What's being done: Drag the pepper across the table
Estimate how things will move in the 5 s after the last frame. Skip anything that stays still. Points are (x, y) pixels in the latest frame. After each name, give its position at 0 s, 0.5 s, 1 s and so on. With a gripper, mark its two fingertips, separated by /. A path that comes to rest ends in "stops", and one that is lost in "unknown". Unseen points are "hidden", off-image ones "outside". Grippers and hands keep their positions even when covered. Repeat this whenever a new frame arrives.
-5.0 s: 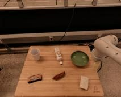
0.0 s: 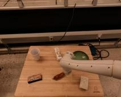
robot's right gripper: (70, 80)/(62, 69) (69, 81)/(62, 70) (69, 81)/(62, 70) (68, 82)/(61, 71) (68, 82)/(61, 71) (67, 83)/(61, 72) stops

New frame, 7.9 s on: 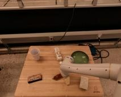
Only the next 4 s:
dark red pepper: (59, 76) (59, 76) (59, 76) (60, 77) (63, 77) (64, 77) (64, 76) (65, 76) (67, 76)
robot's right gripper: (66, 83)/(60, 72) (65, 82)/(59, 72) (63, 79)/(61, 74) (63, 77)/(62, 76) (66, 77)/(66, 76) (67, 77)/(66, 76) (68, 76)/(67, 75) (70, 76)/(69, 75) (71, 75)/(70, 74)

